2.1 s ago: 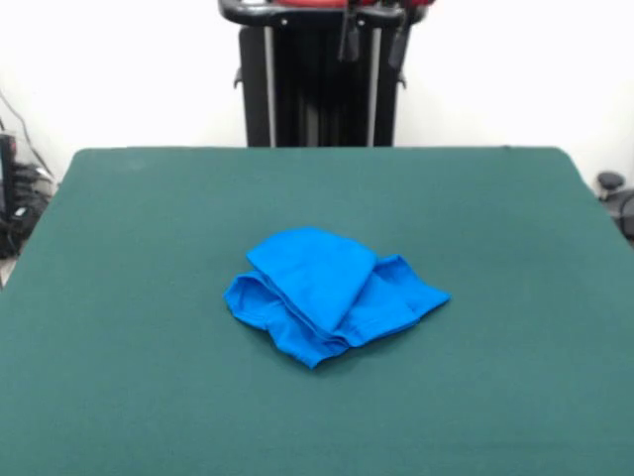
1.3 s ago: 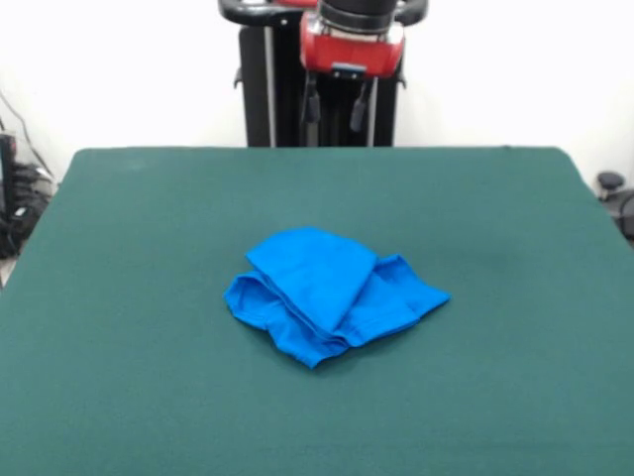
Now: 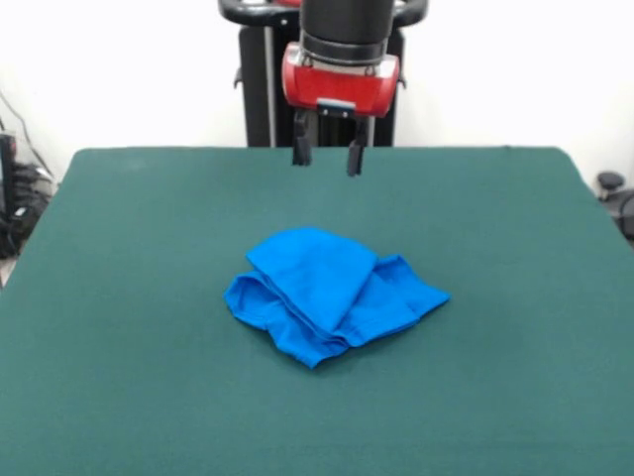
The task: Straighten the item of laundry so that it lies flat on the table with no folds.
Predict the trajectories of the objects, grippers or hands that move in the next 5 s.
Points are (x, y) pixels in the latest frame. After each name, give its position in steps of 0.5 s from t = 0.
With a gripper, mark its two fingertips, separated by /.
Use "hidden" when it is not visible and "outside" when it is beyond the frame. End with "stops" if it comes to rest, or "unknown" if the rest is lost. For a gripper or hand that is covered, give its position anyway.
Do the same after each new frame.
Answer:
gripper: (350, 182)/(310, 176) (339, 225)/(299, 217) (334, 248)/(295, 240) (332, 257)/(293, 248) (330, 264)/(292, 255) (328, 281)/(289, 272) (318, 295)/(281, 286) (295, 305)/(259, 295) (285, 312)/(249, 301) (287, 316)/(251, 306) (290, 321)/(255, 310)

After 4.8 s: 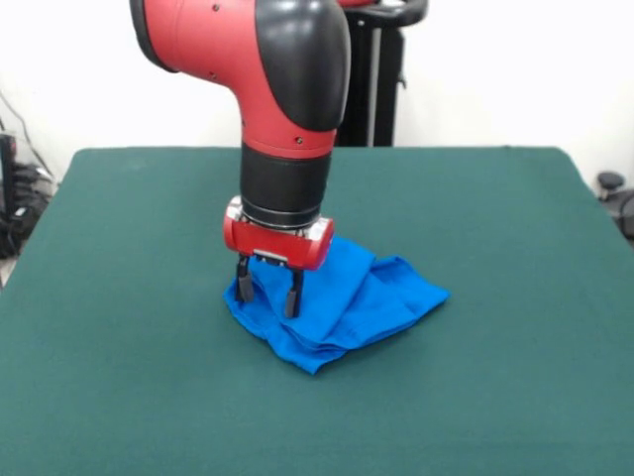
gripper: (287, 317)/(252, 307) (292, 321)/(256, 311) (303, 324)/(266, 315) (304, 324)/(268, 315) (304, 325)/(268, 315) (288, 320)/(287, 320) (289, 320)/(289, 320) (294, 317)/(294, 317) (308, 287)/(308, 287) (310, 265)/(305, 264) (329, 268)/(285, 260)

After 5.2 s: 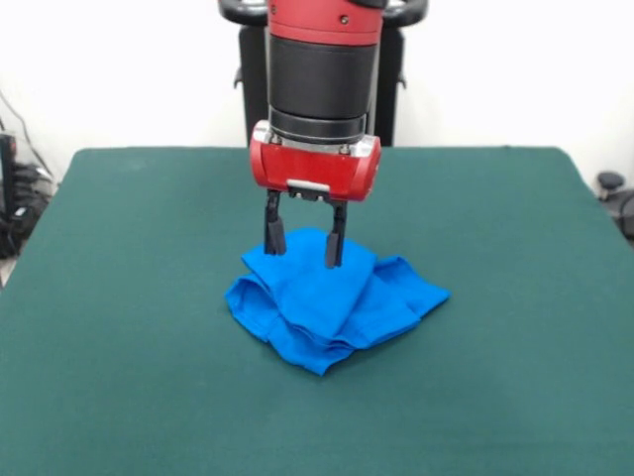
gripper: (329, 268)/(285, 260) (328, 281)/(284, 273) (327, 308)/(285, 300) (327, 320)/(287, 312) (329, 325)/(291, 317) (329, 326)/(290, 318) (325, 331)/(285, 323) (310, 345)/(269, 335) (310, 361)/(269, 352) (303, 364)/(264, 356) (294, 365)/(255, 356)

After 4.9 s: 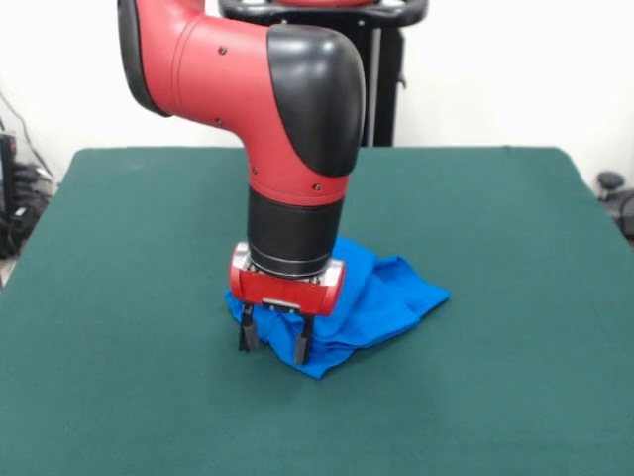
blue cloth: (328, 299) (328, 299) (329, 300) (331, 301) (333, 297) (342, 287) (340, 296) stops
gripper: (296, 365)/(257, 356) (295, 366)/(256, 357) (309, 370)/(270, 362) (323, 373)/(283, 366) (329, 353)/(290, 342) (362, 313)/(327, 294) (347, 307)/(315, 287) (337, 299)/(307, 279) (327, 327)/(301, 304) (318, 337)/(296, 313) (299, 323)/(279, 298)

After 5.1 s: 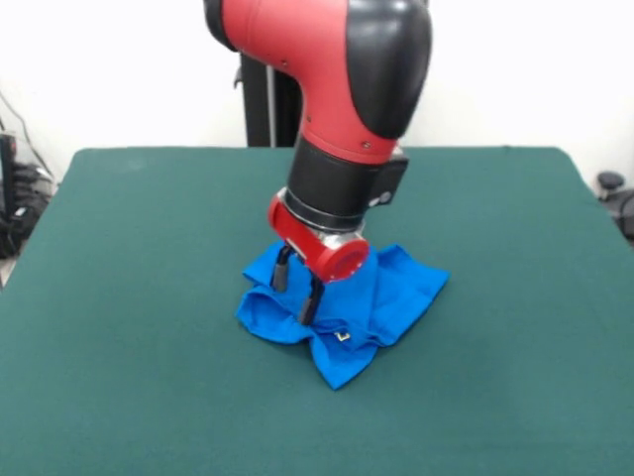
gripper: (299, 323)/(279, 298) (264, 307)/(264, 307) (255, 307)/(255, 307) (250, 312)/(240, 298) (252, 312)/(233, 287) (256, 312)/(236, 287) (268, 319)/(248, 294) (249, 324)/(230, 299) (244, 324)/(225, 300) (259, 329)/(239, 306) (262, 337)/(241, 315)

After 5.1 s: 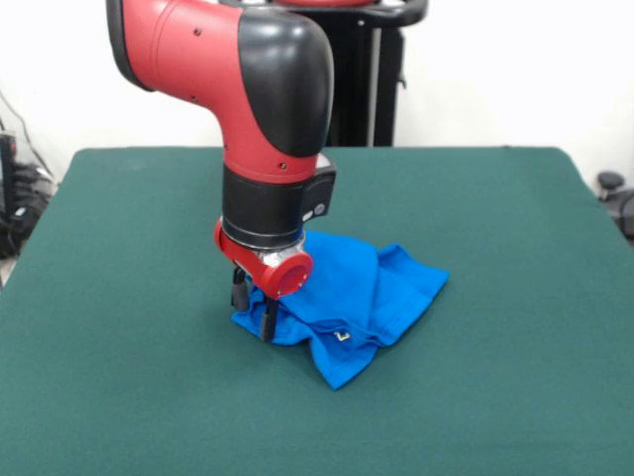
gripper: (262, 338)/(242, 316) (262, 337)/(241, 316) (262, 330)/(249, 316) (262, 325)/(262, 325) (269, 326)/(269, 326) (292, 326)/(292, 326) (303, 334)/(279, 314) (295, 334)/(271, 313) (293, 333)/(270, 312) (292, 324)/(269, 304) (300, 310)/(275, 290)

